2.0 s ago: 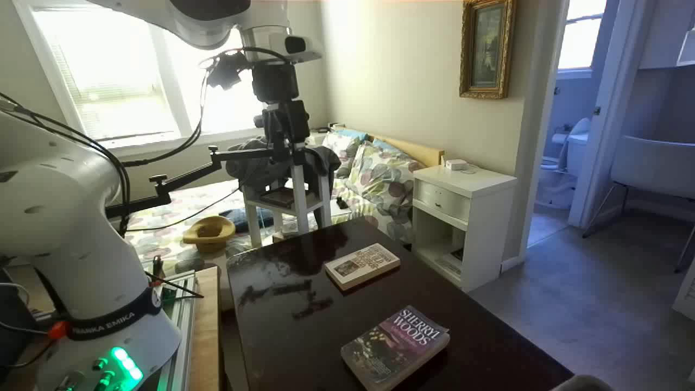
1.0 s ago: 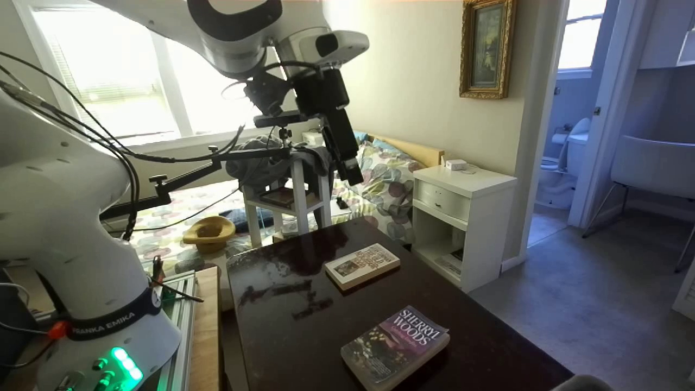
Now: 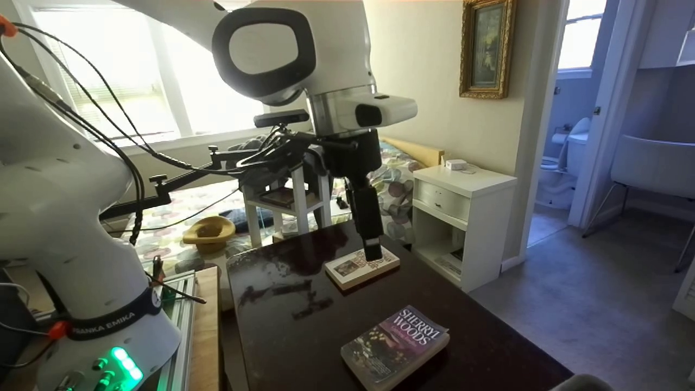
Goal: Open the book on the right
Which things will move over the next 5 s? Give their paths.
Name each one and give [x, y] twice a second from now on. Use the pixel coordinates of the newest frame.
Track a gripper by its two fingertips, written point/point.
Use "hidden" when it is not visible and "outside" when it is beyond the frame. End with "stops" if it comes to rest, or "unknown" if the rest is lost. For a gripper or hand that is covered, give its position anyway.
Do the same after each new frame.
purple Sherryl Woods paperback: [395, 348] [395, 348] [395, 348] [395, 348] [395, 348] [395, 348] [395, 347] [394, 347] [391, 339] [387, 327] [383, 319]
gripper: [375, 259]/[365, 234] [373, 295]/[361, 256] [377, 324]/[354, 281] [378, 322]/[350, 283] [391, 346]/[356, 305] [408, 369]/[371, 328] [412, 384]/[377, 341] [406, 374]/[376, 329] [403, 360]/[376, 315] [393, 346]/[369, 302] [390, 334]/[368, 291]

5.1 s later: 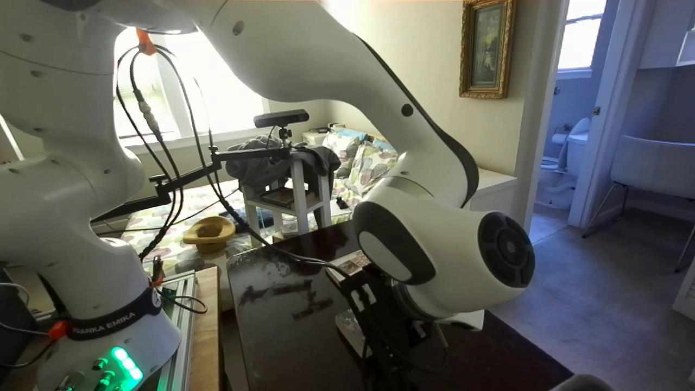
purple Sherryl Woods paperback: [382, 318] [377, 308] [374, 302] [372, 296] [371, 293] [369, 289] [367, 285] [366, 283] stops
gripper: [389, 333]/[367, 290] [380, 323]/[360, 281] [376, 314]/[357, 274] [379, 296]/[358, 260] [369, 281]/[350, 247] [365, 268]/[345, 236] [365, 263]/[342, 234] [363, 263]/[339, 237] [358, 251]/[333, 226] [355, 247]/[330, 223] [349, 247]/[324, 223]

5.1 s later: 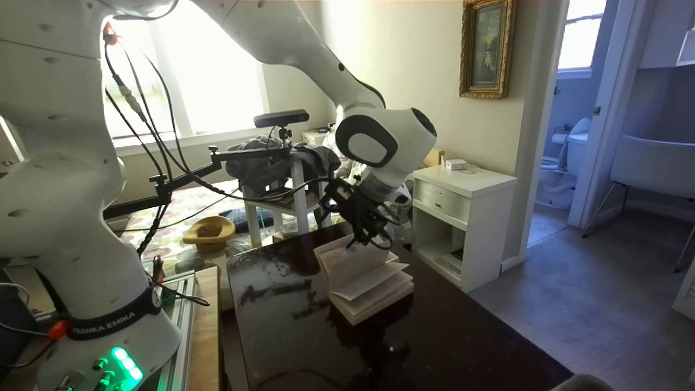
purple Sherryl Woods paperback: [363, 279] [363, 279] [363, 280] [363, 281] [364, 282] [368, 283] [372, 285] [372, 286] [375, 287] [377, 288] [380, 293]
gripper: [348, 247]/[323, 224] [345, 252]/[319, 230] [341, 250]/[315, 231] [337, 252]/[311, 234] [335, 261]/[308, 243] [345, 262]/[317, 247] [348, 265]/[321, 253] [348, 265]/[321, 254] [348, 259]/[320, 248] [350, 245]/[322, 236] [358, 222]/[329, 216]

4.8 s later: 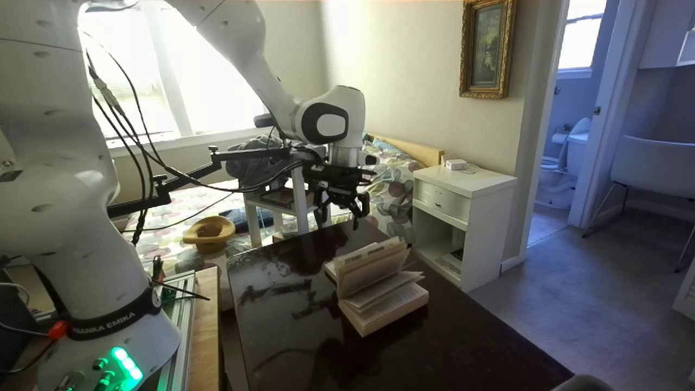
gripper: [355, 229]/[326, 223] [366, 219]/[336, 213] [394, 240]/[363, 228] [394, 284]/[366, 259] [380, 316]/[359, 282] [382, 317]/[361, 282] [387, 320]/[364, 286] [390, 319]/[366, 285] [388, 323]/[365, 289] [392, 315]/[368, 282] [382, 295]/[362, 262]

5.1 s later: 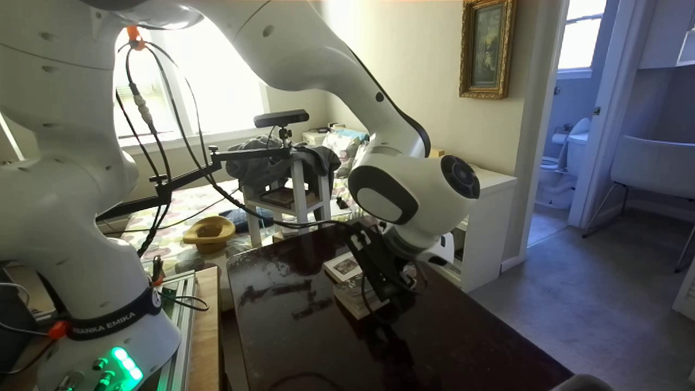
purple Sherryl Woods paperback: [374, 289] [371, 284] [369, 279] [369, 277] [368, 272] [365, 270] stops
gripper: [381, 293]/[361, 260] [376, 285]/[356, 251] [374, 277]/[354, 246] [374, 263]/[354, 234] [368, 253]/[347, 226] [362, 245]/[340, 220] [356, 249]/[332, 226] [347, 249]/[334, 237] [344, 245]/[337, 240] [346, 247]/[336, 238] [352, 250]/[333, 233]

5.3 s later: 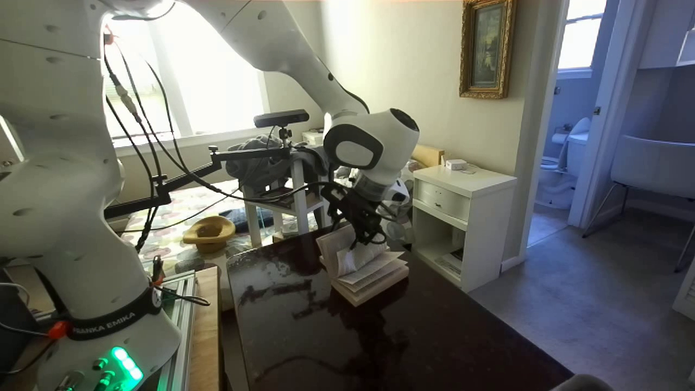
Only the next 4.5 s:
gripper: [353, 248]/[334, 233] [356, 240]/[335, 224] [355, 236]/[335, 220] [352, 235]/[332, 219] [345, 235]/[326, 220] [341, 241]/[321, 227] [337, 249]/[317, 235] [331, 251]/[310, 237] stops

